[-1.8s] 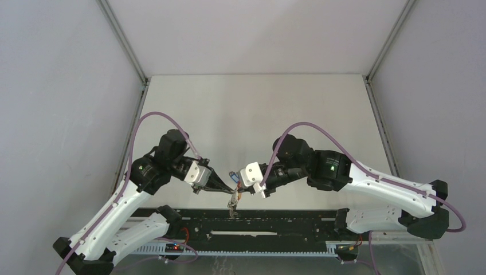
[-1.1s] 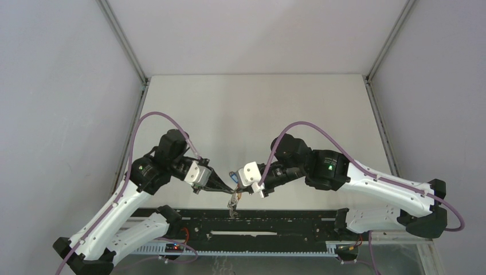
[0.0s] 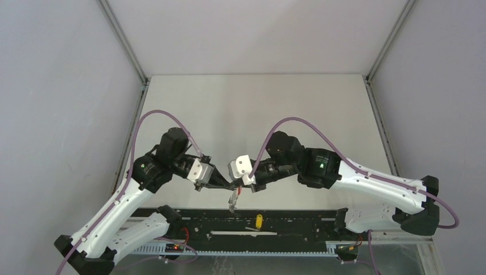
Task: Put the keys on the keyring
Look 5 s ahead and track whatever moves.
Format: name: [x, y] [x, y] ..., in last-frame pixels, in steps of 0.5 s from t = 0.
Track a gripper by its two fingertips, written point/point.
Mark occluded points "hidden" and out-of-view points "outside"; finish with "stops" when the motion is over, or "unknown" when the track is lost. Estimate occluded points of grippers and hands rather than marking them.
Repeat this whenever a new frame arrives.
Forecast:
metal keyring holder with red handle: [235, 198] [227, 182] [224, 181] [224, 186] [219, 181] [222, 188] [222, 188] [223, 185] stops
key with yellow tag: [257, 223] [262, 233] [263, 236] [263, 236] [259, 235] [267, 210] [267, 188] [265, 183] stops
robot's left gripper: [234, 189]/[234, 189] [227, 175]/[227, 175] [223, 175]/[223, 175] [219, 177]/[219, 177] stops
robot's right gripper: [229, 187]/[229, 187] [253, 179]/[257, 169] [258, 232]/[264, 217] [257, 238]/[264, 228] [260, 232]/[260, 232] [264, 204]/[264, 204] [267, 179]/[267, 179] [258, 165]/[276, 157] [261, 169]/[270, 166] [263, 179]/[269, 176] [262, 179]/[267, 176]

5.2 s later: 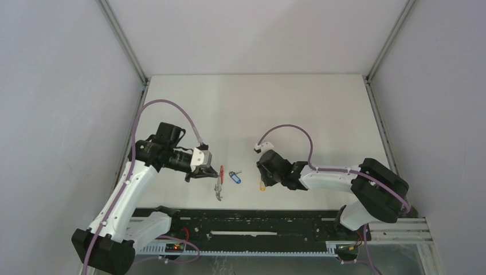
metal keyring holder with red handle: [219, 183] [221, 183] [222, 183] [221, 183] [221, 184] [222, 185] [224, 185] [227, 184] [230, 183] stops
key with yellow tag: [264, 182] [264, 184] [264, 184] [262, 183] [260, 180] [258, 176] [257, 170] hidden hidden hidden hidden
robot's left gripper: [218, 176]/[218, 176] [218, 176]/[218, 176] [218, 176]/[218, 176] [218, 176]/[218, 176] [218, 177]/[218, 177] [218, 178]/[218, 178] [221, 178]/[221, 178] [225, 175]/[225, 175] [227, 175]/[227, 175] [229, 171]/[229, 171] [229, 171]/[229, 171]
robot's right gripper: [262, 178]/[266, 177] [262, 179]/[265, 178] [267, 183]/[270, 181] [265, 182]/[267, 181] [263, 181]/[263, 181] [262, 178]/[262, 178] [257, 171]/[257, 171] [243, 168]/[243, 168] [238, 174]/[238, 174] stops

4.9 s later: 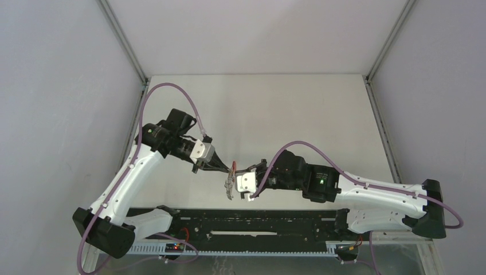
robot's right gripper: [235, 173]/[235, 173] [237, 171]/[237, 171] [238, 170]/[238, 170] [238, 168]/[238, 168] [238, 169]/[238, 169] [237, 170]/[237, 170] [234, 168]/[234, 168] [236, 166]/[236, 166] [240, 164]/[240, 164] [239, 165]/[239, 165] [239, 168]/[239, 168]

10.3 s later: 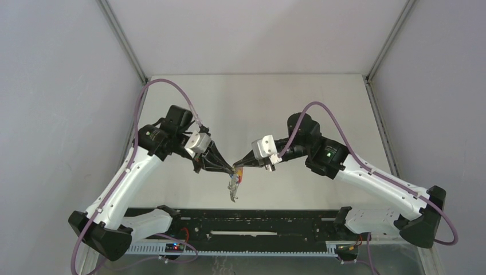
metal keyring holder with red handle: [235, 182] [236, 181] [237, 174] [240, 164] [241, 162] [240, 164] [240, 162] [240, 159] [238, 155] stops
key with yellow tag: [238, 171] [237, 168] [237, 161] [239, 148] [236, 145] [233, 148] [231, 147] [229, 142] [226, 140] stops
robot's left gripper: [234, 172]/[234, 172] [234, 171]/[234, 171] [233, 170]/[233, 170] [238, 151]/[238, 151] [238, 144]/[238, 144] [235, 152]/[235, 152] [233, 149]/[233, 149] [232, 144]/[232, 144] [231, 140]/[231, 140] stops
robot's right gripper: [234, 165]/[234, 165] [231, 162]/[231, 162] [227, 161]/[227, 161] [230, 144]/[230, 144] [226, 138]/[226, 134] [223, 146]/[223, 142] [221, 143]/[221, 139] [219, 138]/[220, 132] [218, 134]/[219, 128] [216, 130]/[217, 123] [218, 118]/[221, 108]

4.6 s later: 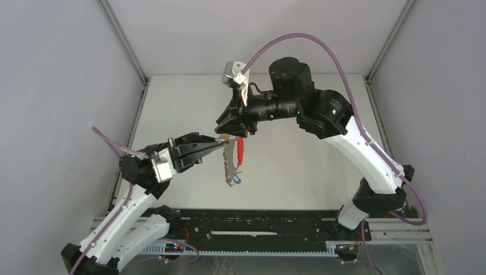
metal keyring holder with red handle: [232, 160] [235, 154] [236, 151] [237, 153] [237, 153] [237, 152] [238, 152] [238, 151] [238, 154] [238, 158] [238, 162]
key with yellow tag: [224, 137] [224, 137] [224, 136] [225, 136] [226, 136] [228, 137] [233, 139] [237, 142] [237, 145] [236, 149] [235, 152]
robot's left gripper: [228, 142]/[228, 142] [228, 140]/[228, 140] [229, 138]/[229, 138] [230, 138]/[230, 138] [230, 138]/[230, 138] [230, 138]/[230, 138] [231, 138]/[231, 138] [231, 134]/[232, 140] [228, 133]/[232, 152] [232, 148]/[232, 154] [230, 151]/[230, 159]
robot's right gripper: [216, 129]/[217, 122] [223, 115]/[227, 102] [255, 140]/[254, 127] [231, 140]/[229, 131] [231, 141]/[230, 131] [229, 141]/[228, 133] [227, 137]/[227, 137] [237, 133]/[237, 133] [242, 143]/[242, 143] [237, 147]/[237, 147] [236, 147]/[236, 147]

